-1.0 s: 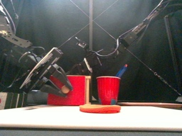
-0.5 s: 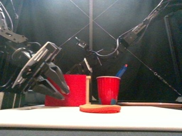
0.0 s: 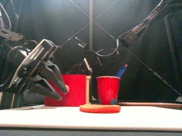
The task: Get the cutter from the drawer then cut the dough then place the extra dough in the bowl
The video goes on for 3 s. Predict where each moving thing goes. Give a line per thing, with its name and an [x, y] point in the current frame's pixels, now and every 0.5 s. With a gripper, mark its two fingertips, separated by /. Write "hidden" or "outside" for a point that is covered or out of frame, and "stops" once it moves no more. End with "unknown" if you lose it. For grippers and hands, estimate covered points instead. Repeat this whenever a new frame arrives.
left gripper: [67, 93]/[62, 99] [51, 48]/[49, 55] [52, 36]/[52, 41] [51, 34]/[52, 38] [50, 35]/[51, 39] [50, 38]/[51, 42] [50, 41]/[50, 46]
right gripper: [63, 78]/[65, 79] [63, 78]/[65, 79] [61, 69]/[63, 70] [64, 71]/[67, 72] [68, 78]/[71, 80] [70, 84]/[73, 85] [68, 72]/[70, 73]

